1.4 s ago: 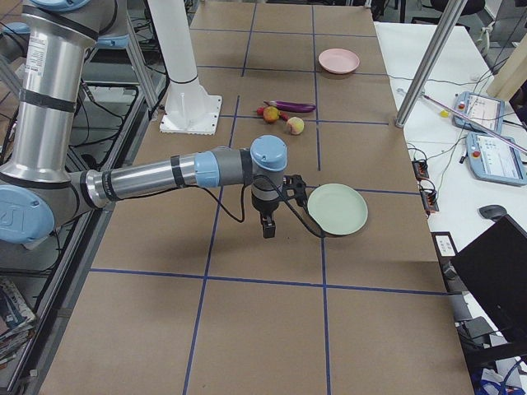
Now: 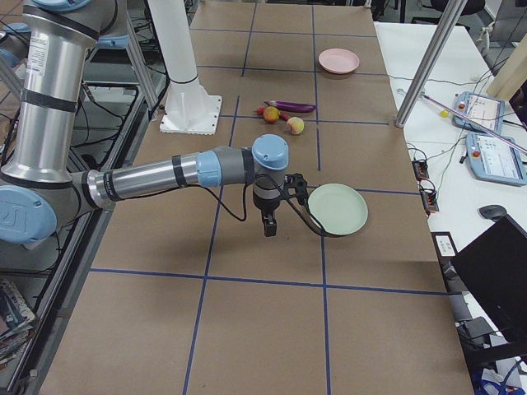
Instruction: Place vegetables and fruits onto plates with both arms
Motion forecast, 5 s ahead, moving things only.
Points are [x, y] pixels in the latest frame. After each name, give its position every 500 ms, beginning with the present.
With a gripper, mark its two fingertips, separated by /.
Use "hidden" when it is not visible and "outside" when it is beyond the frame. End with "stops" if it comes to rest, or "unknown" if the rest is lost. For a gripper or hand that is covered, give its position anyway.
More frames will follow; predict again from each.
yellow-pink peach: [295, 126] [295, 126] [295, 126] [295, 126] [295, 126] [300, 131] [306, 139] [313, 146] [321, 177] [329, 211] [329, 212]
robot's left gripper: outside outside outside outside outside outside outside [287, 3]/[284, 5] [293, 29]/[292, 33] [285, 69]/[284, 77] [282, 95]/[282, 106]
robot's right gripper: [263, 208]/[268, 233] [275, 189]/[278, 213] [284, 146]/[284, 166] [291, 117]/[284, 131] [298, 111]/[287, 122] [300, 116]/[289, 126] [299, 120]/[289, 128] [311, 129]/[303, 138] [324, 174]/[320, 185] [329, 206]/[328, 219] [326, 187]/[327, 205]

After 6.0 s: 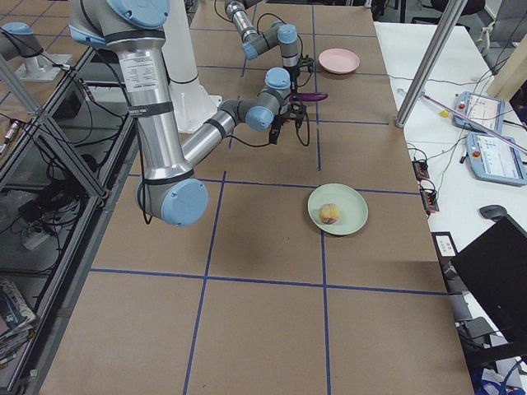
red-yellow pomegranate: hidden hidden hidden [271, 114] [274, 112] [282, 108] [310, 140] [340, 176] [346, 190] [349, 203] [353, 216]
purple eggplant: [304, 96] [317, 75] [330, 54] [340, 46] [343, 53] [343, 58] stops
red chili pepper: hidden hidden hidden [273, 113] [273, 113] [273, 113] [273, 113] [273, 113] [281, 108] [290, 102] [299, 97]
robot's left gripper: [295, 97]/[295, 100] [320, 60]/[320, 63] [327, 44]/[326, 47] [331, 47]/[330, 50] [336, 52]/[335, 57] [330, 58]/[329, 67] [299, 85]/[300, 93] [280, 98]/[279, 107] [269, 103]/[267, 113] [264, 108]/[263, 115] [279, 103]/[278, 106]
robot's right gripper: [280, 125]/[274, 143] [274, 104]/[266, 119] [275, 104]/[267, 117] [276, 107]/[267, 119] [277, 107]/[268, 117] [284, 100]/[275, 113] [314, 131]/[305, 144] [343, 170]/[336, 182] [352, 190]/[346, 203] [351, 187]/[344, 202] [329, 186]/[321, 203]

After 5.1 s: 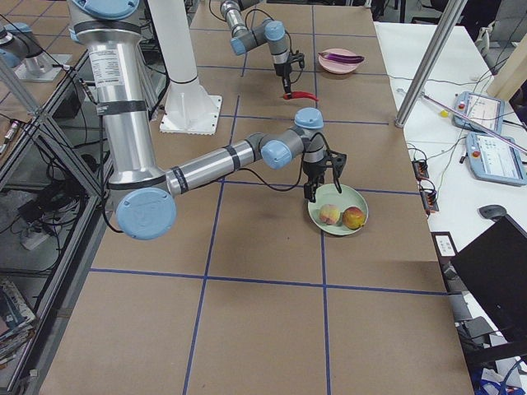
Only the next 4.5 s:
red chili pepper: [301, 95] [315, 81] [330, 66] [334, 63] stops
robot's left gripper: [287, 97]/[288, 100] [321, 61]/[321, 65] [327, 53]/[326, 57] [320, 40]/[320, 49] [296, 12]/[292, 19] outside outside outside outside outside
robot's right gripper: [323, 184]/[315, 202] [302, 176]/[292, 196] [294, 175]/[282, 196] [291, 182]/[280, 205] [278, 204]/[272, 231] [255, 223]/[254, 251] [244, 233]/[245, 261] [242, 232]/[244, 260] [239, 229]/[241, 257] [236, 230]/[237, 258]

